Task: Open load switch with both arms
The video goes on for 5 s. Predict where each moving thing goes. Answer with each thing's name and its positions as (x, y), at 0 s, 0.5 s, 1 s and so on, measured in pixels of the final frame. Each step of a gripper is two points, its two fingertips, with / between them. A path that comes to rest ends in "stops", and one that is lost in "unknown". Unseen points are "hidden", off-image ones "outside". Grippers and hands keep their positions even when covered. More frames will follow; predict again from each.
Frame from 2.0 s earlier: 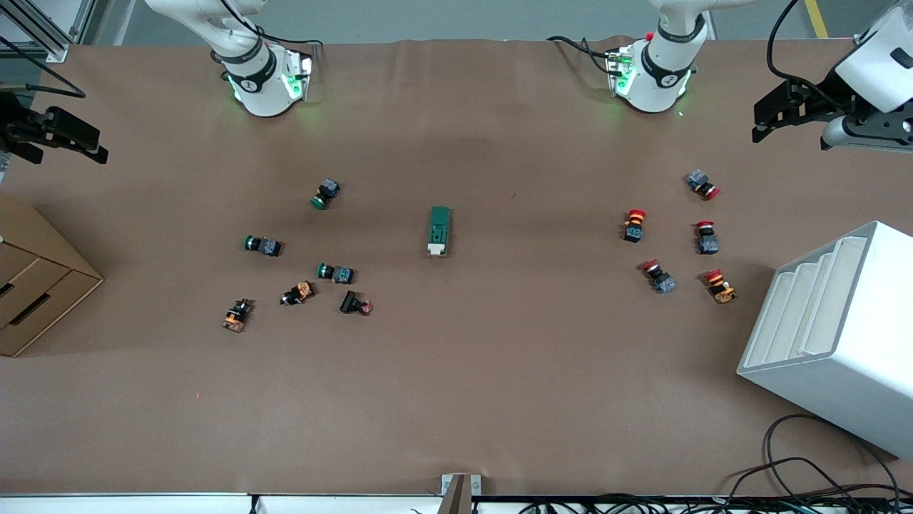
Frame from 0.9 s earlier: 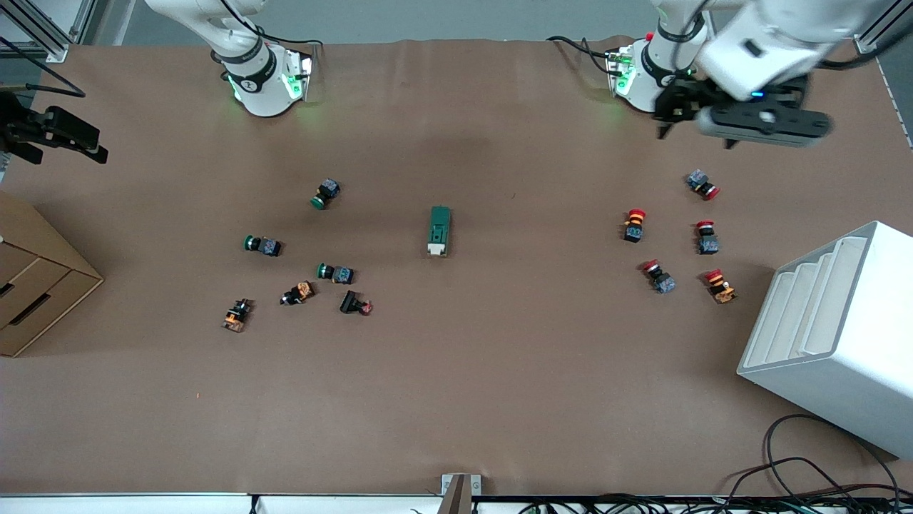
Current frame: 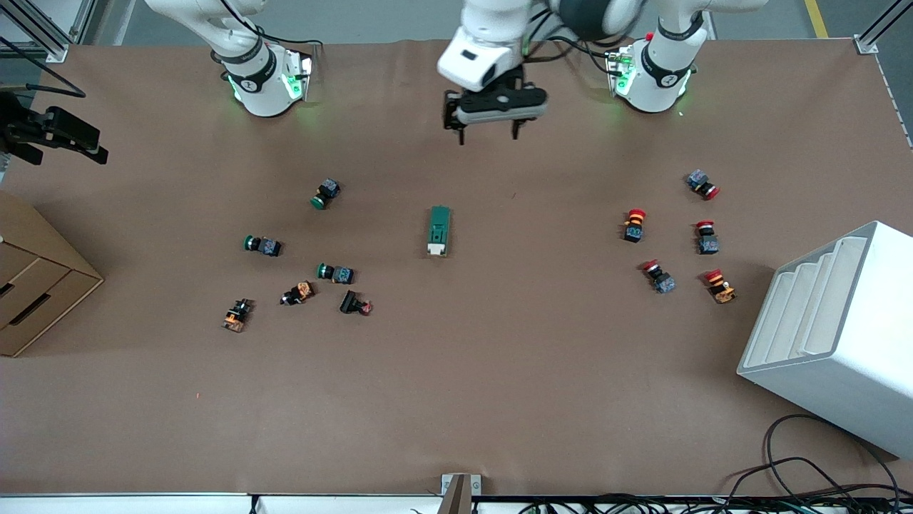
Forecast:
robot's left gripper: (464, 143)/(513, 139) (422, 161)/(463, 151) (418, 176)/(454, 170) (423, 190)/(458, 187) (430, 207)/(464, 206) stops
robot's right gripper: (43, 159)/(104, 158) (40, 159)/(102, 158) (37, 159)/(99, 158) (65, 197)/(123, 196) (131, 204)/(183, 213) (248, 216)/(291, 239) (310, 231)/(345, 257) (349, 233)/(377, 264) (388, 235)/(411, 267) (404, 235)/(424, 267) (411, 236)/(430, 268)

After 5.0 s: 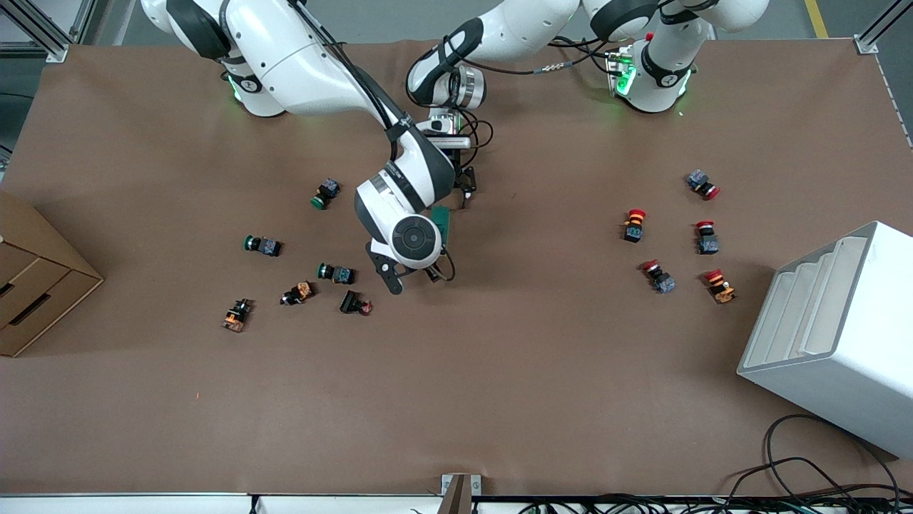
robot's right gripper: (411, 236)/(430, 268) (418, 220)/(438, 251) (414, 204)/(435, 235) (414, 202)/(435, 232) (410, 196)/(433, 225) (415, 187)/(438, 216) (413, 186)/(436, 214) (414, 186)/(436, 213) (402, 202)/(429, 229) (278, 245)/(322, 262) (106, 266)/(157, 265)

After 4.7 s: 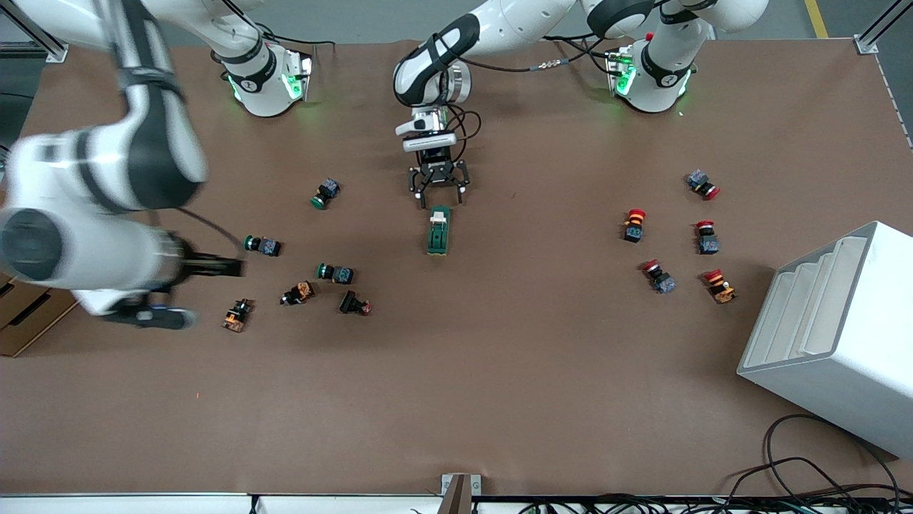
robot's left gripper: (425, 211)/(459, 206) (407, 229)/(444, 219) (423, 245)/(462, 232) (473, 261)/(522, 250) (550, 278)/(606, 271) (635, 268)/(697, 265) (695, 255)/(759, 259) (780, 230)/(844, 243) (791, 203)/(856, 216) (767, 172)/(831, 180) (745, 158)/(808, 163)
robot's right gripper: (190, 262)/(239, 268) (64, 262)/(117, 261) (60, 249)/(114, 247) (46, 220)/(103, 216) (24, 198)/(83, 200) (13, 193)/(72, 197) (11, 176)/(71, 179) (12, 159)/(72, 162) (10, 157)/(74, 159) (13, 152)/(76, 154) (25, 142)/(87, 138)

